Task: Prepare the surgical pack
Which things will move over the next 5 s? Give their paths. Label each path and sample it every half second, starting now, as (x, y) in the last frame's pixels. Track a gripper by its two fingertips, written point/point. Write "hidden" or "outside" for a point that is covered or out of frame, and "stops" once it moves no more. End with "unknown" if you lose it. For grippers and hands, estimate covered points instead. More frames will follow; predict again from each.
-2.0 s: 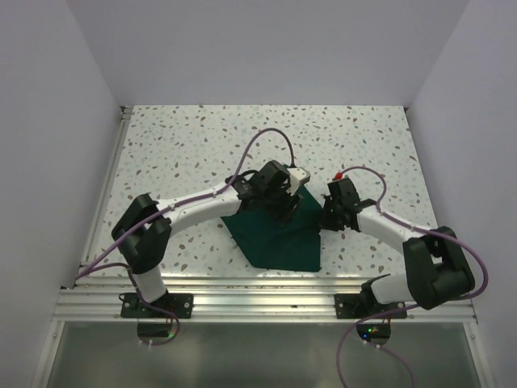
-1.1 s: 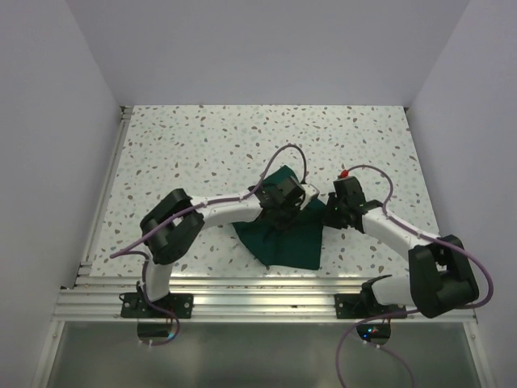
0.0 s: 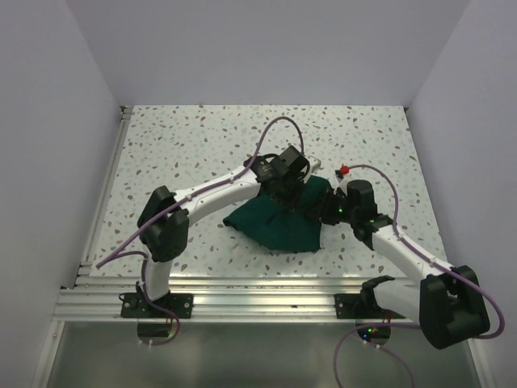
dark green surgical cloth pack: (284, 217) (284, 211) (284, 206) (280, 200) (282, 200) (286, 206) (288, 213) (292, 219) (295, 225) (290, 225) (287, 224)
robot's left gripper: (293, 209)/(294, 210) (297, 202)/(298, 202) (297, 201)/(297, 201) (289, 190)/(290, 190) (292, 193)/(293, 194) (301, 205)/(302, 206) (307, 217)/(308, 217) (314, 238)/(314, 238) (302, 230)/(314, 240) (300, 236)/(317, 253) (292, 244)/(304, 260)
robot's right gripper: (304, 212)/(307, 213) (300, 220)/(301, 220) (295, 214)/(295, 214) (284, 207)/(284, 207) (288, 208)/(288, 208) (295, 218)/(295, 218) (306, 225)/(306, 225) (333, 229)/(333, 229) (333, 219)/(352, 228) (329, 214)/(349, 225) (338, 208)/(345, 212)

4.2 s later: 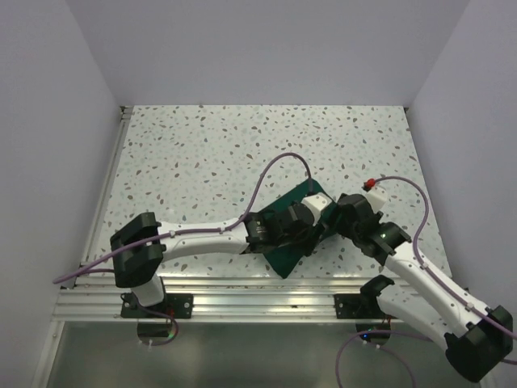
robot's left gripper: (302, 230)/(318, 243) (295, 241)/(309, 258) (288, 244)/(301, 261) (279, 238)/(298, 259) (248, 248)/(273, 264) (247, 263)/(264, 270) (244, 255)/(263, 258) (245, 259)/(259, 259) (254, 248)/(254, 248) (249, 249)/(249, 249) (244, 257)/(254, 257)
robot's right gripper: (331, 217)/(352, 227) (329, 210)/(346, 220) (340, 206)/(347, 209) (332, 203)/(354, 215) (328, 204)/(351, 211) (318, 215)/(334, 217) (321, 211)/(328, 213) (314, 205)/(327, 208) (316, 204)/(317, 204) (317, 203)/(317, 204) (317, 198)/(330, 203)

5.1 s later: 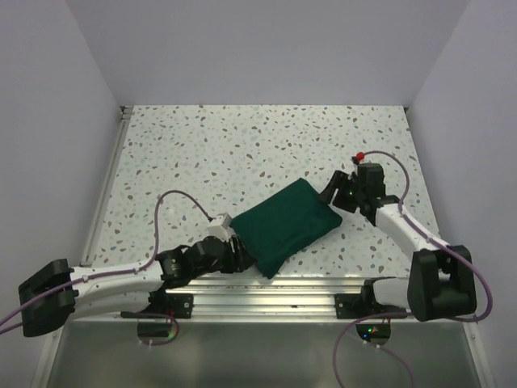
robot's left gripper: (244, 259)/(255, 260) (238, 242)/(264, 248) (263, 236)/(286, 256) (274, 240)/(292, 263) (273, 239)/(287, 261) (267, 237)/(280, 258) (262, 236)/(278, 259) (236, 206)/(263, 221) (273, 223)/(287, 233) (289, 251)/(299, 262) (280, 254)/(294, 269)
robot's right gripper: (319, 197)/(333, 202) (332, 205)/(356, 217) (315, 210)/(337, 226) (315, 215)/(332, 228) (321, 211)/(327, 215) (323, 205)/(330, 208) (322, 198)/(343, 208) (331, 184)/(353, 194) (330, 194)/(330, 194) (336, 201)/(336, 201) (339, 200)/(339, 200)

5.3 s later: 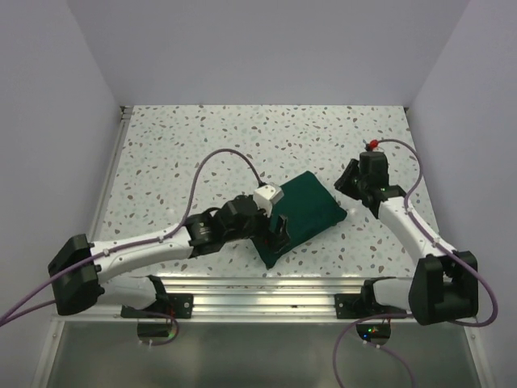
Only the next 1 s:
robot's left gripper: (271, 225)/(290, 239) (212, 204)/(240, 207) (193, 209)/(220, 209)
robot's right gripper: (336, 184)/(342, 187) (336, 179)/(360, 187) (343, 185)/(368, 192)

